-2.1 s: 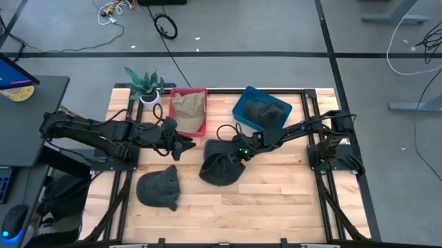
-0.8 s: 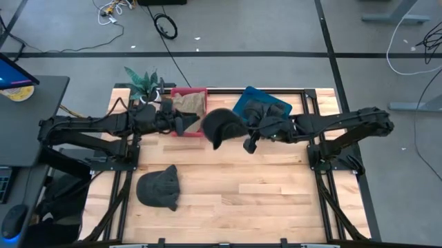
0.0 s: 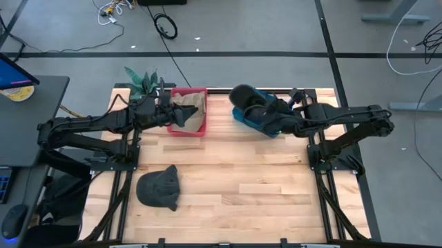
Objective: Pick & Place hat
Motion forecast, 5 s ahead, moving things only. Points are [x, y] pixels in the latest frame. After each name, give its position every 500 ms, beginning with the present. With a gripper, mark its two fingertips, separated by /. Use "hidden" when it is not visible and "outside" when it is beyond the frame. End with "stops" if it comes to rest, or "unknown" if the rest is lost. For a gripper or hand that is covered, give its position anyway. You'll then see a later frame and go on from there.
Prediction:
black baseball cap: [249, 103] [260, 99] [262, 99] [262, 105] [263, 110] stops
robot's right gripper: [268, 102]/[269, 102] [280, 98]/[280, 97] [283, 83]/[283, 83] [270, 87]/[270, 87] [272, 86]/[272, 85] [275, 83]/[275, 83] [274, 81]/[274, 81] [275, 84]/[275, 83] [276, 92]/[276, 91] [273, 104]/[274, 103] [259, 117]/[261, 115]

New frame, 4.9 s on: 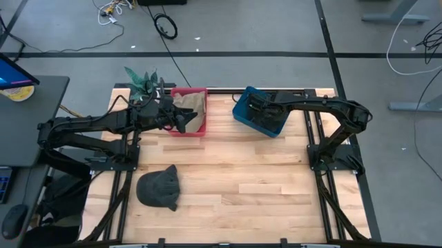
robot's left gripper: [194, 110]/[198, 113] [195, 113]/[198, 116] [196, 118]/[199, 121] [197, 123]/[200, 127] [196, 124]/[199, 128] [198, 137]/[199, 141] [181, 157]/[185, 160] [180, 159]/[183, 165] [180, 185]/[175, 193] [178, 183]/[172, 189] [180, 185]/[173, 190]
robot's right gripper: [262, 115]/[264, 113] [255, 123]/[261, 117] [257, 115]/[264, 111] [258, 118]/[262, 115] [260, 112]/[262, 110] [253, 103]/[253, 103] [237, 120]/[239, 118] [227, 143]/[229, 140] [224, 146]/[228, 144] stops

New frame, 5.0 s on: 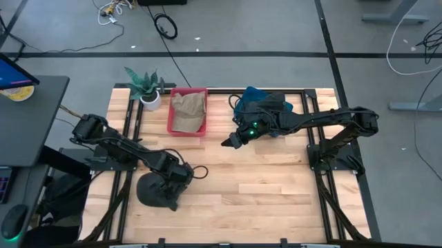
dark gray baseball cap: [159, 188] [159, 189] [164, 178] [184, 167] [206, 143] [219, 129] [217, 151] [215, 150] [217, 152] [219, 152] [229, 141]
robot's left gripper: [180, 185]/[173, 190] [178, 187]/[173, 190] [179, 174]/[178, 174] [193, 156]/[192, 157] [205, 133]/[206, 135] [212, 109]/[212, 111] [215, 132]/[215, 133] [214, 144]/[213, 145] [219, 139]/[219, 140] [221, 139]/[221, 140] [224, 129]/[223, 136]
robot's right gripper: [221, 145]/[225, 143] [221, 145]/[225, 142] [216, 136]/[219, 134] [216, 138]/[218, 136] [235, 134]/[234, 131] [256, 125]/[256, 120] [249, 130]/[248, 125] [229, 142]/[229, 138] [222, 154]/[223, 150] [221, 151]/[221, 147] [221, 149]/[221, 149]

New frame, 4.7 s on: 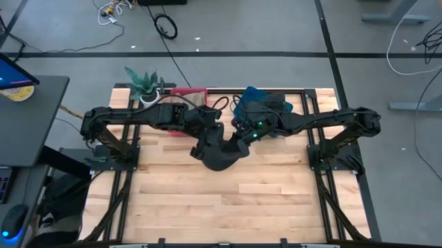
dark gray baseball cap: [220, 152] [233, 136] [245, 119] [254, 112] [260, 109] [260, 109] [261, 111] stops
robot's left gripper: [222, 139]/[221, 140] [223, 125]/[221, 134] [217, 121]/[218, 131] [218, 123]/[218, 133] [218, 123]/[219, 133] [219, 126]/[220, 135] [219, 126]/[220, 136] [219, 128]/[220, 137] [219, 128]/[220, 137] [218, 130]/[219, 139] [218, 132]/[219, 140]
robot's right gripper: [221, 151]/[221, 150] [223, 149]/[223, 149] [239, 122]/[239, 122] [257, 93]/[257, 93] [255, 96]/[255, 96] [257, 103]/[257, 103] [262, 119]/[262, 119] [258, 118]/[262, 119] [266, 112]/[274, 115] [267, 125]/[269, 125] [261, 137]/[261, 137]

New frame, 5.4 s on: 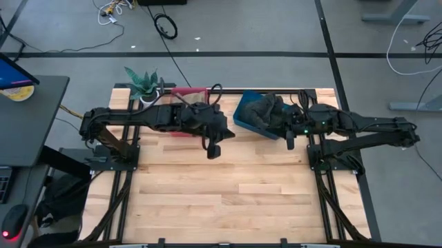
robot's left gripper: [234, 136]/[234, 136] [237, 136]/[237, 136] [211, 125]/[211, 125] [175, 119]/[175, 119] [160, 124]/[160, 124] [160, 131]/[160, 131] [164, 134]/[164, 134] [169, 136]/[169, 136] [173, 144]/[173, 144] stops

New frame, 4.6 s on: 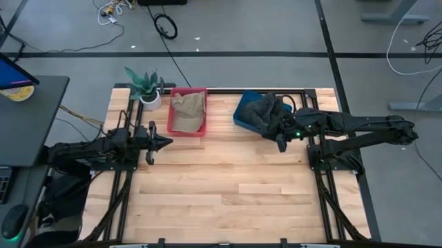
robot's right gripper: [262, 136]/[262, 136] [264, 137]/[264, 137] [267, 136]/[267, 136] [279, 134]/[279, 134] [291, 133]/[291, 133] [285, 133]/[285, 133] [273, 146]/[273, 146] stops

